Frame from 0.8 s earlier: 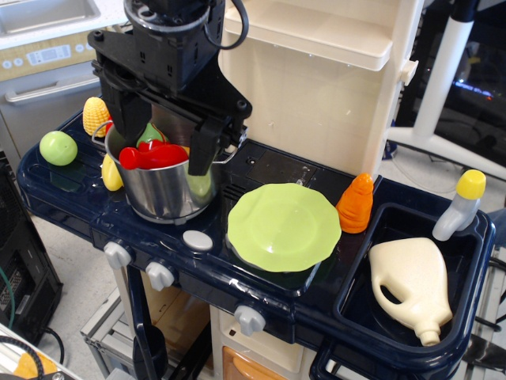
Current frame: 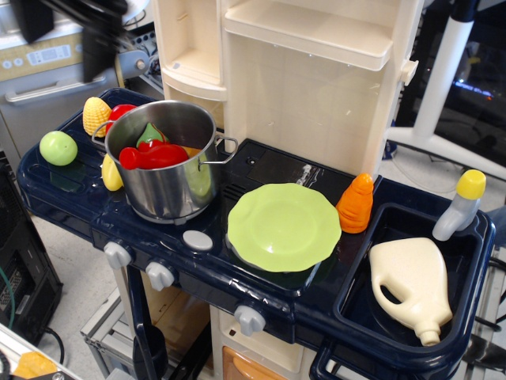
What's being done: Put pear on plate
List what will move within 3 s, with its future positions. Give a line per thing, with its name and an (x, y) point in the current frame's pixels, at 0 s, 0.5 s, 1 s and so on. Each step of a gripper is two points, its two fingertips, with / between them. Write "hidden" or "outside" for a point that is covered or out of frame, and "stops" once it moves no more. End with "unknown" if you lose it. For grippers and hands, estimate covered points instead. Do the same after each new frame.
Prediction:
light green round toy fruit: (58, 148) (58, 148) (58, 148) (58, 148) (56, 148) (56, 146) (45, 113)
black robot gripper: (33, 41)/(90, 81) (27, 67)/(78, 103) (20, 93)/(66, 126) (14, 118)/(55, 148) (24, 135)/(60, 160) (36, 144)/(65, 163) (30, 116)/(57, 136)

